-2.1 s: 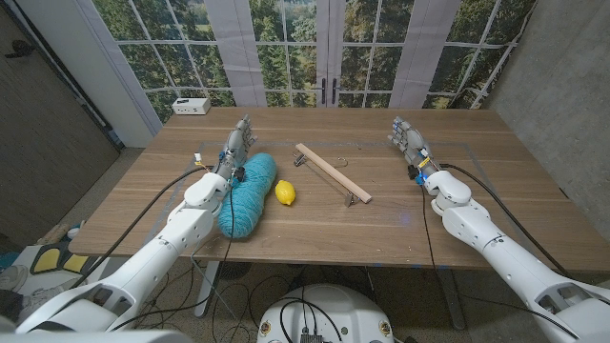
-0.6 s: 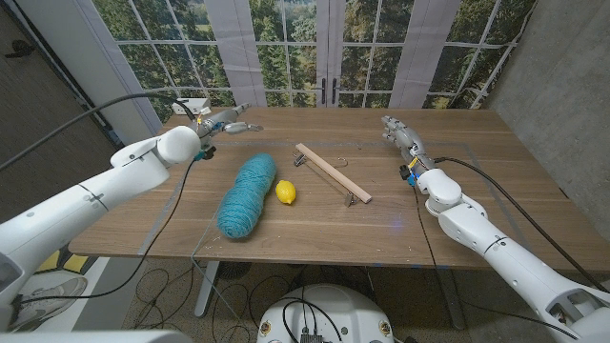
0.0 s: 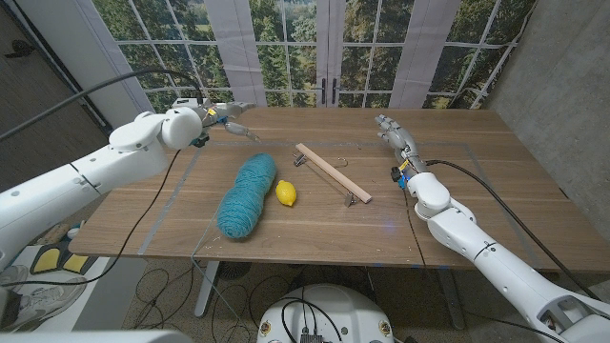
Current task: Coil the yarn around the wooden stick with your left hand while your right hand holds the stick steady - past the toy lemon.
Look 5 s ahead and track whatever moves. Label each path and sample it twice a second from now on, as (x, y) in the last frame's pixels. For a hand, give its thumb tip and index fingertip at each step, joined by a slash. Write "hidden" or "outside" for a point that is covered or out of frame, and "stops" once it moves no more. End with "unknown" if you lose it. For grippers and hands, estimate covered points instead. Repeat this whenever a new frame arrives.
left robot hand: (259, 141)/(255, 105) (256, 147)/(265, 109) (257, 156)/(275, 116) (255, 162)/(282, 124) (246, 170)/(282, 135) (236, 177)/(281, 146) (225, 183)/(273, 151) (224, 185)/(274, 161) (226, 187)/(277, 171) (232, 189)/(283, 180) (231, 195)/(281, 187)

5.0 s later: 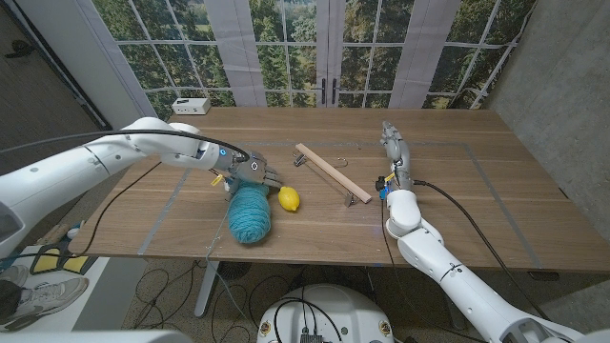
turquoise yarn skein: (248, 195) (242, 193) (244, 187) (248, 171) (252, 153) (257, 135) (249, 121) (241, 110) (239, 105) stops
left robot hand: (231, 195)/(281, 187) (229, 195)/(267, 189) (230, 194)/(260, 184) (233, 177)/(261, 161) (236, 157)/(263, 135) (239, 136)/(265, 109) (232, 123)/(254, 93) (224, 113)/(245, 82) (221, 108)/(241, 76) stops
right robot hand: (381, 142)/(385, 123) (382, 141)/(386, 122) (382, 140)/(384, 122) (377, 143)/(377, 128) (371, 147)/(369, 136) (364, 152)/(362, 144) (358, 158)/(367, 151) (355, 166)/(366, 158) (354, 171)/(366, 162) (353, 175)/(365, 166) (349, 178)/(362, 168)

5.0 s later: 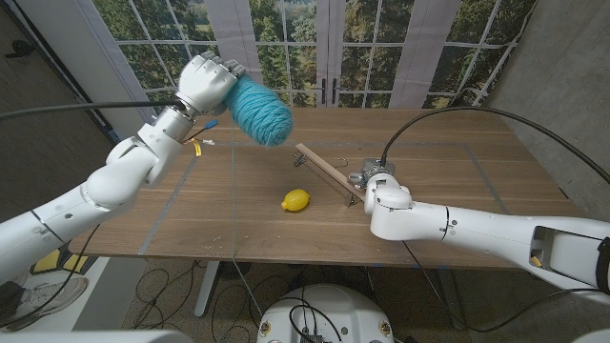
turquoise yarn skein: (241, 103) (245, 102) (247, 102) (248, 102) (248, 102) (249, 104) (250, 106) (248, 101) (250, 88) (262, 69) (276, 57)
wooden hanger stick with metal clips: (332, 174) (332, 174) (332, 174) (332, 174) (332, 174) (332, 173) (336, 150) (333, 134) (329, 126) (319, 124) (306, 123)
left robot hand: (224, 106)/(245, 72) (227, 106)/(249, 71) (229, 106)/(251, 71) (230, 106)/(252, 71) (230, 106)/(252, 72) (231, 107)/(253, 74) (232, 109)/(254, 75) (230, 105)/(252, 70) (231, 96)/(252, 57) (241, 79)/(260, 37) (252, 68)/(272, 23)
right robot hand: (349, 178)/(362, 168) (342, 177)/(358, 169) (340, 185)/(354, 172) (338, 187)/(352, 174) (339, 187)/(351, 174) (339, 188)/(347, 173) (342, 169)/(346, 147) (342, 159)/(346, 134) (341, 156)/(344, 128) (338, 152)/(341, 127) (333, 150)/(335, 129)

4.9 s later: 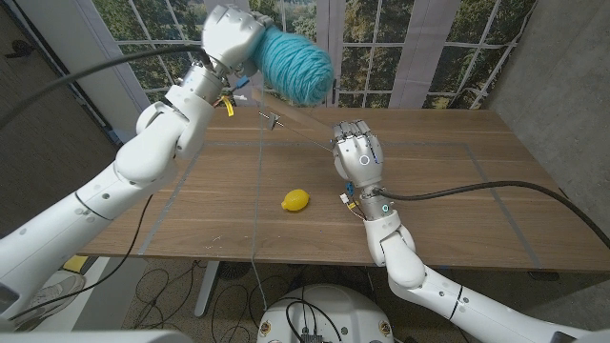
turquoise yarn skein: (275, 58) (277, 52) (278, 46) (271, 42) (261, 38) (275, 33) (269, 41) (249, 57) (234, 73) (237, 92) (244, 110)
wooden hanger stick with metal clips: (308, 122) (298, 128) (289, 133) (283, 136) (279, 139) (275, 147) (275, 146) (278, 138) (284, 129) (304, 111) (329, 88)
left robot hand: (252, 70)/(273, 25) (252, 63)/(272, 17) (253, 57)/(271, 10) (247, 55)/(263, 6) (239, 54)/(254, 3) (249, 49)/(266, 1) (244, 59)/(260, 14) (229, 78)/(240, 38) (219, 98)/(224, 61) (225, 117)/(225, 79) (231, 132)/(234, 95)
right robot hand: (335, 150)/(336, 129) (329, 151)/(330, 131) (323, 153)/(323, 134) (320, 155)/(320, 136) (316, 157)/(316, 138) (306, 161)/(304, 142) (305, 159)/(304, 140) (310, 155)/(311, 136) (318, 148)/(320, 130) (334, 132)/(338, 115) (355, 113)/(362, 98)

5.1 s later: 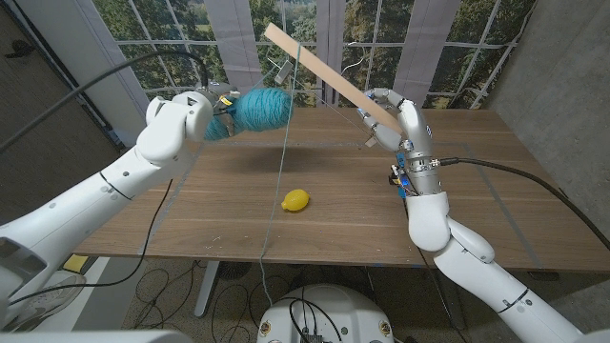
turquoise yarn skein: (245, 113) (259, 131) (267, 145) (280, 142) (308, 120) (330, 84) (322, 42) (303, 18) (281, 14) (252, 20) (245, 66)
wooden hanger stick with metal clips: (335, 83) (349, 72) (377, 70) (396, 75) (390, 83) (371, 94) (340, 109) (313, 122) (295, 129) (286, 130) (290, 125)
left robot hand: (233, 135)/(235, 98) (243, 152)/(251, 115) (249, 165)/(260, 129) (259, 164)/(275, 124) (285, 150)/(302, 100) (304, 125)/(318, 68) (299, 86)/(308, 28) (283, 58)/(291, 6) (261, 46)/(271, 2) (230, 54)/(243, 10) (226, 95)/(238, 53)
right robot hand: (359, 110)/(367, 94) (371, 99)/(378, 84) (393, 98)/(403, 85) (409, 102)/(419, 91) (403, 109)/(414, 97) (381, 114)/(391, 100) (360, 128)/(366, 113) (342, 139)/(346, 124) (329, 146)/(331, 130) (323, 148)/(324, 131) (327, 143)/(328, 126)

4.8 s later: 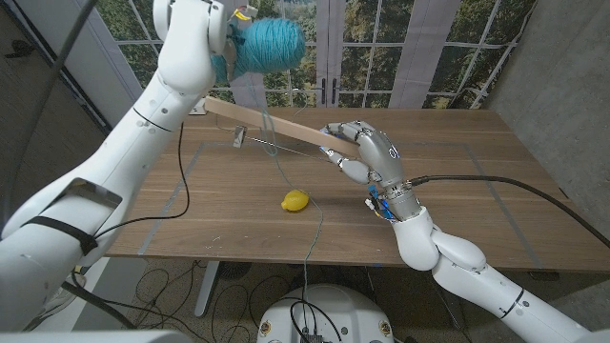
turquoise yarn skein: (247, 50) (241, 91) (229, 118) (252, 138) (265, 149) (282, 149) (299, 120) (316, 79) (320, 47) (328, 18) (309, 7)
wooden hanger stick with metal clips: (282, 130) (302, 118) (323, 108) (330, 95) (354, 84) (369, 84) (377, 90) (381, 98) (359, 102) (324, 111) (313, 120)
left robot hand: (229, 81)/(239, 37) (223, 117)/(235, 76) (215, 143)/(226, 104) (236, 161)/(249, 123) (246, 171)/(262, 131) (259, 173)/(279, 131) (273, 149)/(293, 101) (286, 115)/(307, 61) (293, 88)/(310, 30) (299, 53)/(316, 3) (286, 28)/(302, 1)
right robot hand: (321, 147)/(322, 130) (335, 138)/(337, 121) (349, 129)/(354, 113) (355, 118)/(361, 103) (373, 108)/(380, 93) (385, 108)/(395, 96) (391, 113)/(399, 102) (393, 119)/(400, 108) (375, 123)/(382, 111) (350, 131)/(355, 117) (341, 138)/(344, 123)

